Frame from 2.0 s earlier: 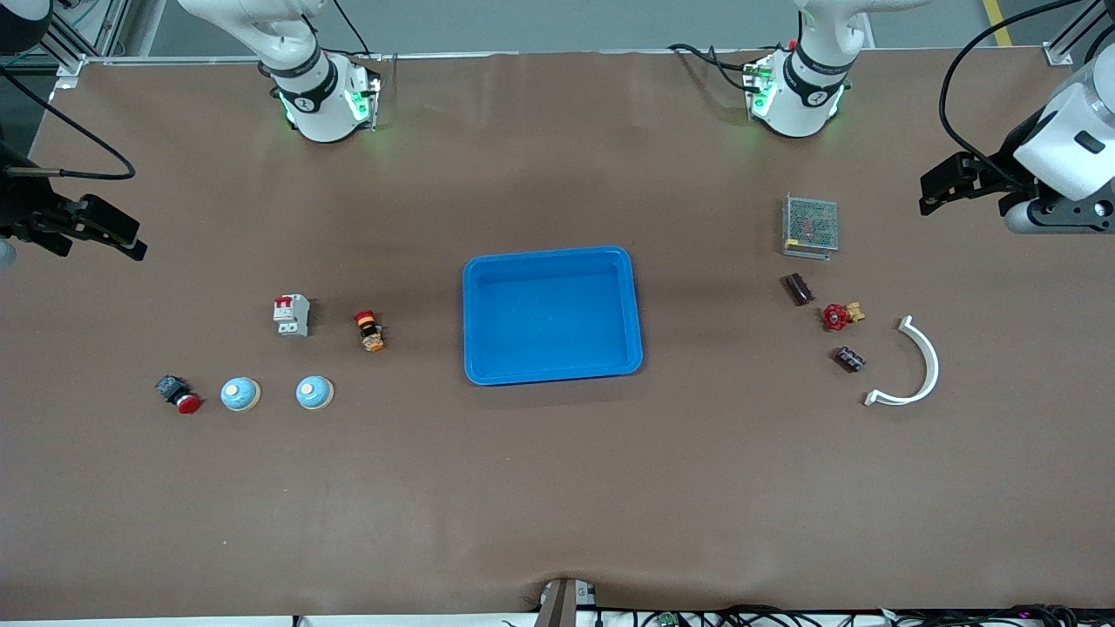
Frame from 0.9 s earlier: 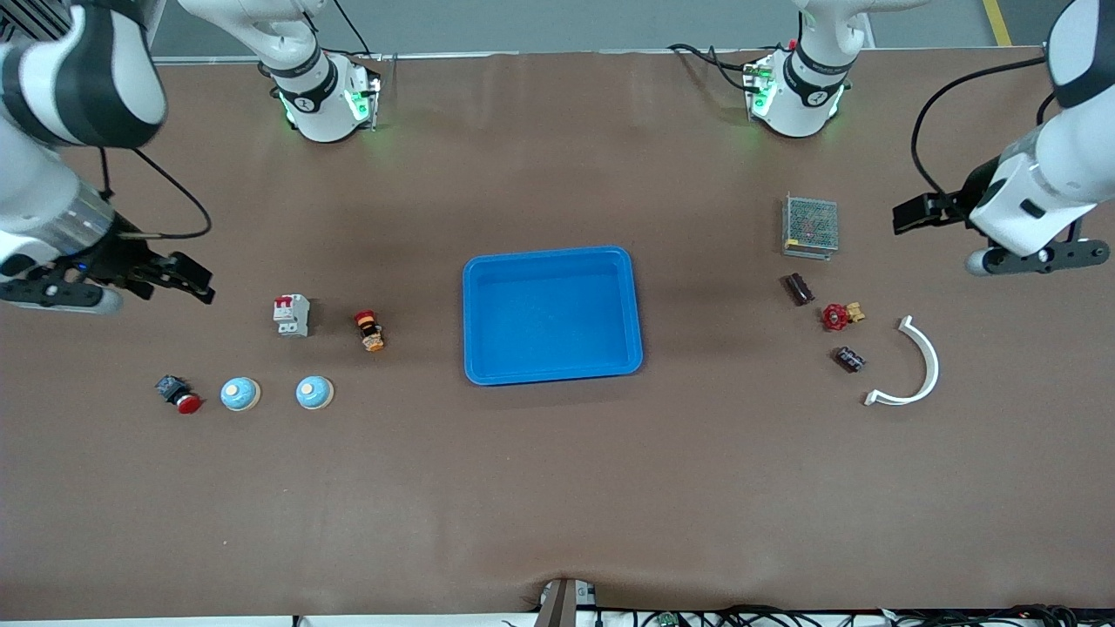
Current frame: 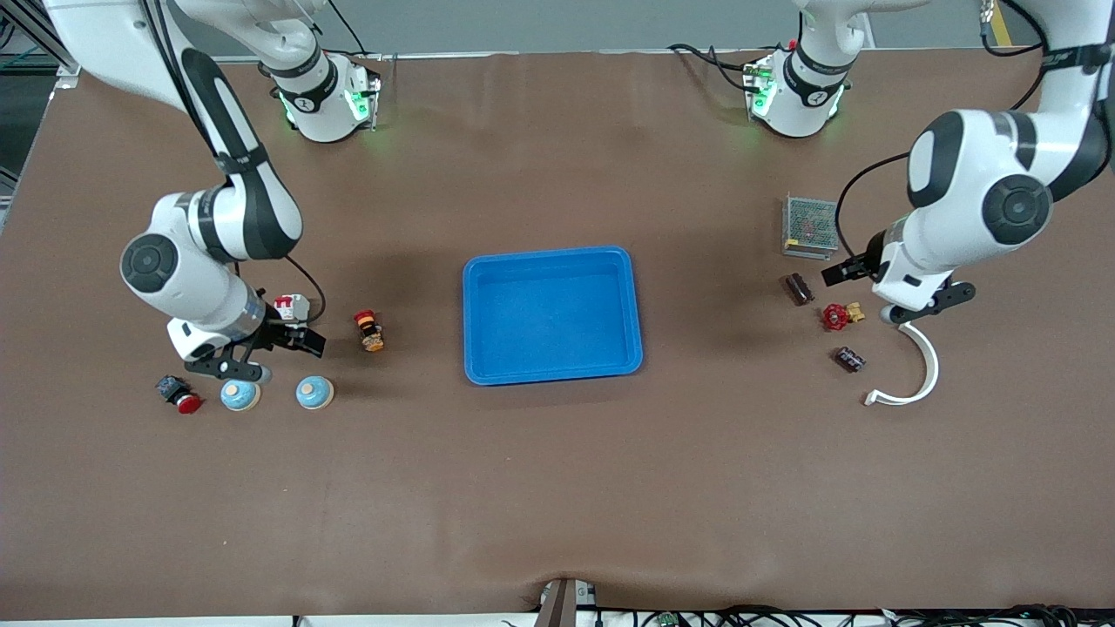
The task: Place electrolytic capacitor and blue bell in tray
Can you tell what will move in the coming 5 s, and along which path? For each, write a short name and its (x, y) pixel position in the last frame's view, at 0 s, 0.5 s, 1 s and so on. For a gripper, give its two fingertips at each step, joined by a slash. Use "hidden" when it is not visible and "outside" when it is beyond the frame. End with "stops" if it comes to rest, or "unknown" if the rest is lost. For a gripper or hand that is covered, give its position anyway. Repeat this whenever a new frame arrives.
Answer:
blue bell: (314, 392) (314, 392) (314, 392) (314, 392) (321, 392) (367, 372) (451, 324) (495, 299) (505, 293) stops
dark brown cylindrical capacitor: (798, 289) (798, 289) (798, 289) (798, 289) (789, 293) (759, 300) (697, 311) (642, 309) (611, 295) (603, 291) (603, 291)
robot's left gripper: (830, 278)/(874, 262) (807, 297)/(840, 280) (793, 304)/(820, 286) (785, 303)/(808, 287) (789, 299)/(800, 291) (758, 306)/(768, 296) (695, 320)/(702, 308) (638, 318)/(643, 305) (611, 302)/(616, 289) (599, 297)/(604, 284) (597, 303)/(605, 280)
robot's right gripper: (273, 346)/(318, 352) (277, 375)/(321, 382) (288, 387)/(330, 394) (288, 388)/(330, 395) (305, 392)/(333, 398) (351, 369)/(381, 376) (442, 317)/(472, 327) (484, 291)/(512, 302) (496, 283)/(524, 294) stops

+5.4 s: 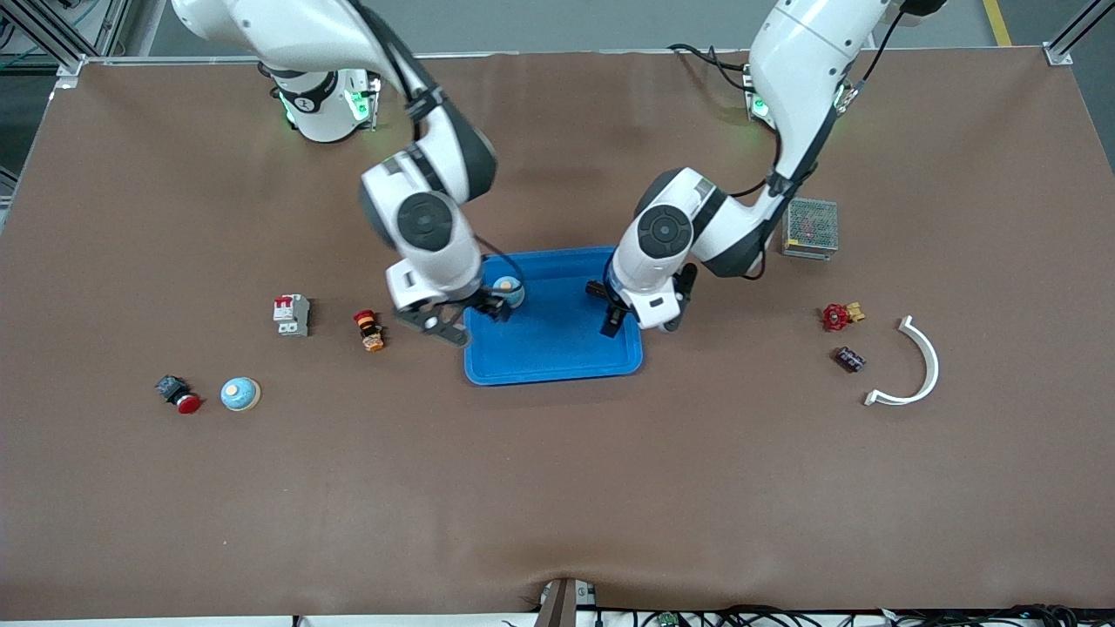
blue bell: (240, 394) (240, 394) (240, 394) (240, 394) (240, 394) (240, 394) (240, 394) (261, 385) (301, 379) (370, 364) (445, 340)
black capacitor with grey stripe: (848, 359) (848, 359) hidden hidden (848, 359) (852, 359) (852, 360) (807, 366) (736, 361) (678, 351) (647, 347)
robot's left gripper: (608, 326)/(623, 285) (706, 345)/(724, 301) (797, 346)/(823, 308) (847, 352)/(873, 320) (848, 361)/(869, 334) (848, 361)/(859, 345) (847, 363)/(856, 350) (814, 377)/(822, 364) (722, 364)/(729, 350) (667, 354)/(672, 340) (641, 352)/(647, 337)
robot's right gripper: (452, 296)/(496, 315) (332, 350)/(379, 368) (226, 379)/(274, 391) (195, 391)/(243, 396) (205, 401)/(251, 405) (208, 402)/(254, 406) (215, 397)/(257, 401) (244, 390)/(273, 392) (286, 382)/(316, 384) (358, 366)/(389, 372) (434, 337)/(465, 346)

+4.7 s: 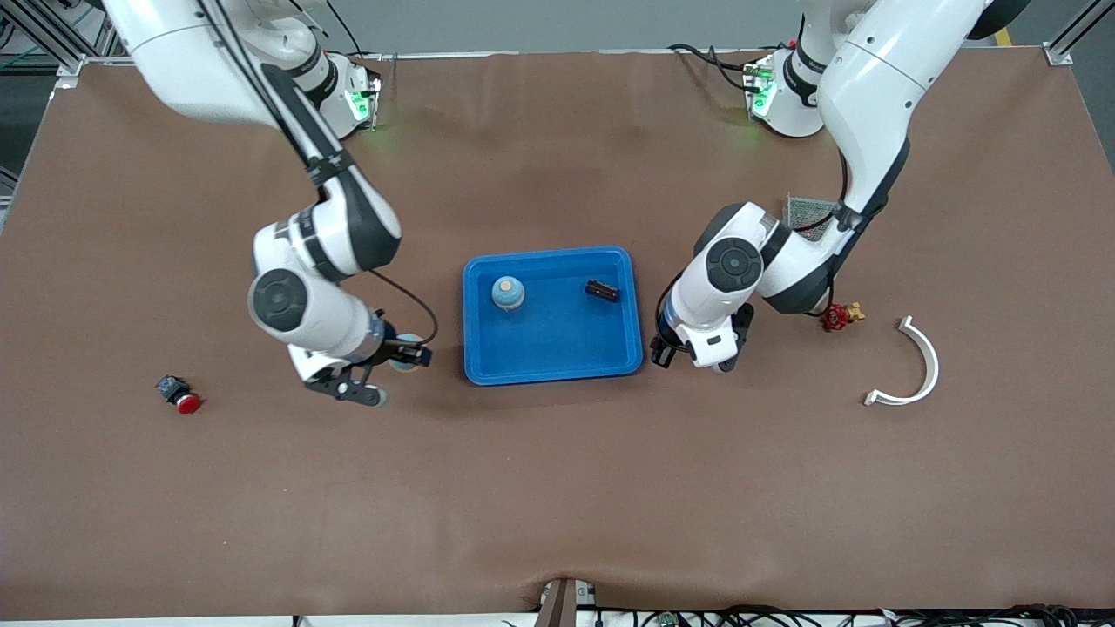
blue bell: (406, 354) (469, 334) (501, 330) stops
black capacitor with grey stripe: (664, 348) (637, 347) (620, 345) (612, 342) (606, 340) stops
robot's left gripper: (657, 354)/(663, 340) (626, 352)/(632, 337) (612, 349)/(616, 334) (607, 346)/(612, 330) (602, 340)/(606, 325) (599, 354)/(610, 319) (616, 375)/(630, 332) (671, 369)/(702, 330) (763, 352)/(812, 321) (822, 345)/(878, 320) (870, 319)/(934, 297)
robot's right gripper: (391, 353)/(423, 360) (463, 326)/(494, 336) (486, 331)/(515, 341) (495, 330)/(523, 340) (491, 332)/(526, 346) (475, 326)/(519, 344) (393, 376)/(441, 387) (269, 417)/(319, 420) (162, 406)/(219, 403) (88, 331)/(151, 331) (21, 249)/(92, 249)

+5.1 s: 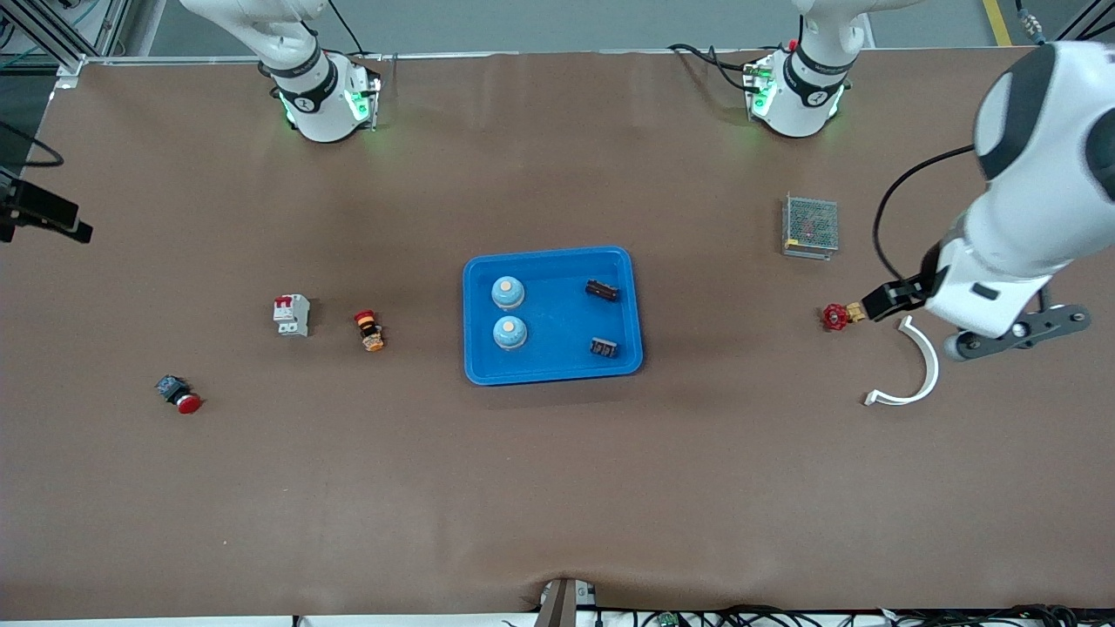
robot's left gripper: (877, 315)/(943, 295) (958, 250)/(1029, 240) (962, 217)/(1033, 209) (967, 210)/(1039, 201) (936, 205)/(1009, 201) (925, 198)/(998, 195) (928, 203)/(999, 199) (924, 204)/(996, 201) (925, 207)/(997, 204) (924, 226)/(995, 224) (926, 227)/(998, 224)
robot's right gripper: (17, 237)/(89, 238) (32, 210)/(103, 211) (47, 220)/(118, 222) (53, 226)/(123, 228) (58, 227)/(129, 228) (55, 232)/(128, 233) stops

